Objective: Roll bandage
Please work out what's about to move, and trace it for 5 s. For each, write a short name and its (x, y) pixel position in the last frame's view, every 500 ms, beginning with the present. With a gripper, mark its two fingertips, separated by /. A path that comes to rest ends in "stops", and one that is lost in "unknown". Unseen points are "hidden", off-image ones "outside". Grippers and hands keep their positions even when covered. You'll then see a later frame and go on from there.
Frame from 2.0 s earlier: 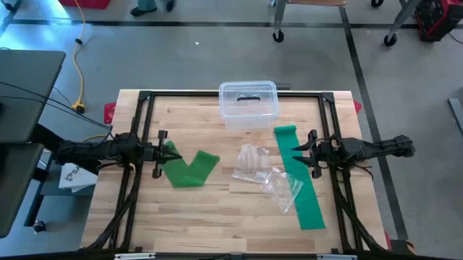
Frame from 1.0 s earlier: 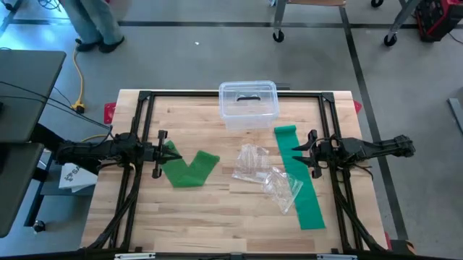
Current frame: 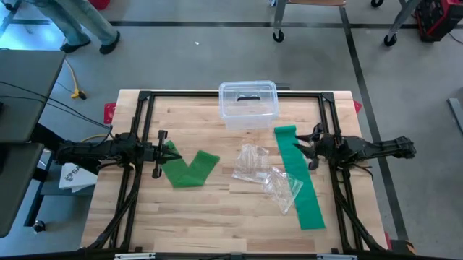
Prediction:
teal bandage: (299, 176) (299, 176) (299, 176) (299, 176) (299, 176) (299, 175) (300, 174) (298, 173) (284, 163) (280, 166) (281, 170)
clear plastic wrapper: (282, 189) (282, 189) (282, 189) (282, 189) (282, 189) (282, 189) (282, 189) (280, 187) (264, 179) (259, 178) (259, 181)
robot's left gripper: (182, 158)/(182, 158) (182, 156)/(182, 156) (183, 149)/(183, 149) (183, 149)/(183, 149) (183, 149)/(183, 149) (183, 149)/(183, 149) (183, 149)/(183, 149) (183, 149)/(183, 149) (174, 146)/(174, 146) (182, 176)/(182, 176) (244, 168)/(244, 169)
robot's right gripper: (293, 144)/(293, 138) (304, 133)/(303, 128) (304, 126)/(305, 120) (297, 129)/(300, 123) (292, 127)/(294, 119) (290, 132)/(291, 124) (292, 132)/(292, 130) (292, 133)/(292, 131) (284, 133)/(285, 131) (284, 152)/(283, 150) (286, 162)/(286, 160)

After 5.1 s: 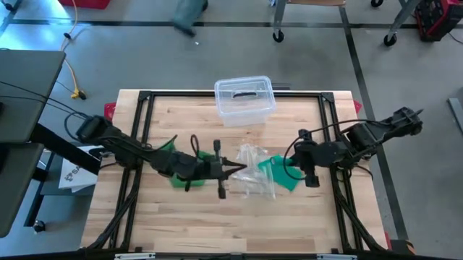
teal bandage: (281, 171) (280, 173) (278, 173) (278, 173) (278, 173) (278, 173) (271, 171) (260, 167) (246, 163) (230, 159) (221, 157)
clear plastic wrapper: (259, 181) (260, 191) (260, 193) (260, 194) (260, 194) (260, 194) (259, 196) (257, 200) (255, 204) (255, 208) (255, 210)
robot's left gripper: (248, 167)/(248, 167) (259, 174)/(258, 181) (267, 169)/(267, 178) (268, 171)/(268, 178) (269, 167)/(269, 173) (270, 168)/(270, 170) (265, 159)/(265, 159) (251, 158)/(251, 158) (225, 156)/(225, 156) (221, 141)/(221, 141) (193, 150)/(193, 150)
robot's right gripper: (286, 165)/(286, 163) (285, 167)/(285, 166) (281, 172)/(281, 170) (282, 172)/(281, 170) (280, 172)/(280, 170) (280, 171)/(280, 168) (277, 168)/(278, 157) (283, 161)/(284, 149) (276, 188)/(274, 178) (249, 203)/(248, 194) (236, 200)/(232, 192)

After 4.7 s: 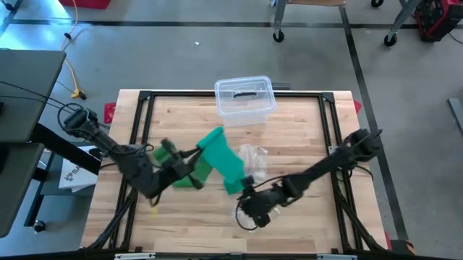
teal bandage: (224, 158) (219, 157) (215, 155) (227, 176) (238, 192) (240, 183) (232, 159) (232, 160) (233, 164) (233, 168) (235, 168)
robot's left gripper: (204, 145)/(204, 145) (191, 144)/(191, 144) (193, 140)/(193, 140) (206, 142)/(207, 142) (214, 164)/(214, 164) (219, 187)/(219, 187) (215, 190)/(215, 190) (213, 189)/(213, 192) (212, 187)/(211, 195) (214, 188)/(213, 197) (218, 184)/(218, 191)
robot's right gripper: (241, 210)/(238, 201) (237, 194)/(234, 186) (240, 193)/(239, 191) (255, 205)/(255, 205) (270, 235)/(270, 235) (257, 169)/(257, 169) (255, 132)/(255, 132) (254, 136)/(254, 136) (255, 135)/(255, 135) (245, 147)/(245, 147) (244, 149)/(244, 149)

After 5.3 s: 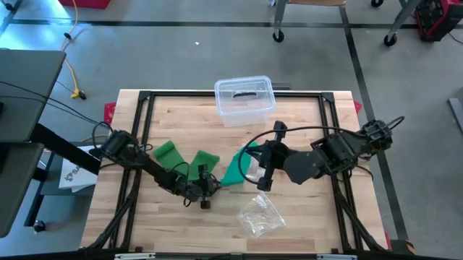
teal bandage: (237, 166) (239, 167) (240, 170) (241, 175) (246, 173) (248, 168) (243, 174) (249, 187) stops
robot's left gripper: (221, 183)/(222, 187) (223, 181)/(224, 188) (227, 177)/(229, 185) (236, 183)/(236, 189) (237, 188)/(237, 188) (229, 197)/(229, 197) (216, 214)/(216, 214) (219, 213)/(219, 213) (223, 199)/(223, 199) (224, 190)/(224, 190) (231, 191)/(231, 191)
robot's right gripper: (245, 150)/(245, 150) (244, 154)/(244, 154) (242, 157)/(242, 157) (242, 162)/(242, 162) (246, 160)/(246, 160) (261, 133)/(261, 133) (265, 131)/(265, 131) (266, 147)/(269, 140) (273, 193)/(275, 181) (273, 197)/(274, 187) (260, 206)/(260, 195)

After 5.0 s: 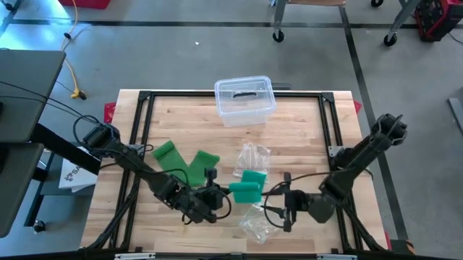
teal bandage: (248, 187) (248, 188) (248, 189) (248, 189) (249, 189) (250, 189) (245, 186) (246, 174) (244, 173) (243, 198) (249, 191)
robot's left gripper: (231, 191)/(231, 191) (232, 193)/(232, 193) (232, 196)/(232, 196) (234, 193)/(234, 198) (239, 198)/(239, 207) (240, 202)/(240, 203) (231, 195)/(231, 196) (235, 174)/(235, 175) (236, 170)/(236, 170) (232, 210)/(232, 210) (244, 168)/(244, 168)
robot's right gripper: (260, 206)/(260, 195) (259, 196)/(261, 187) (254, 200)/(254, 193) (254, 200)/(254, 200) (257, 204)/(257, 204) (257, 203)/(257, 203) (267, 197)/(268, 188) (272, 206)/(272, 196) (260, 206)/(259, 199) (271, 218)/(271, 211) (276, 223)/(276, 216)

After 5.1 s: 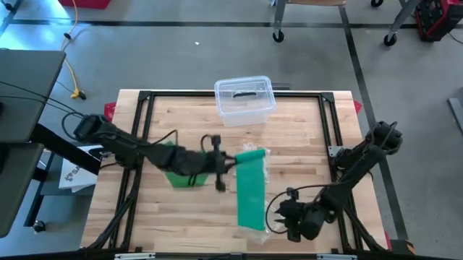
teal bandage: (251, 188) (243, 168) (240, 165) (240, 167) (240, 166) (240, 166) (244, 173) (247, 186) (247, 196) (246, 200) (245, 201)
robot's left gripper: (243, 158)/(243, 158) (234, 141)/(234, 141) (234, 142)/(234, 142) (234, 143)/(234, 143) (234, 143)/(234, 143) (234, 143)/(234, 143) (231, 144)/(231, 145) (231, 163)/(231, 163) (233, 176)/(233, 177) (228, 180)/(227, 186) (227, 181)/(226, 188)
robot's right gripper: (275, 220)/(275, 214) (263, 206)/(263, 200) (250, 198)/(250, 192) (255, 204)/(255, 201) (250, 193)/(250, 190) (252, 193)/(251, 190) (256, 200)/(256, 200) (264, 205)/(264, 205) (263, 214)/(263, 214) stops

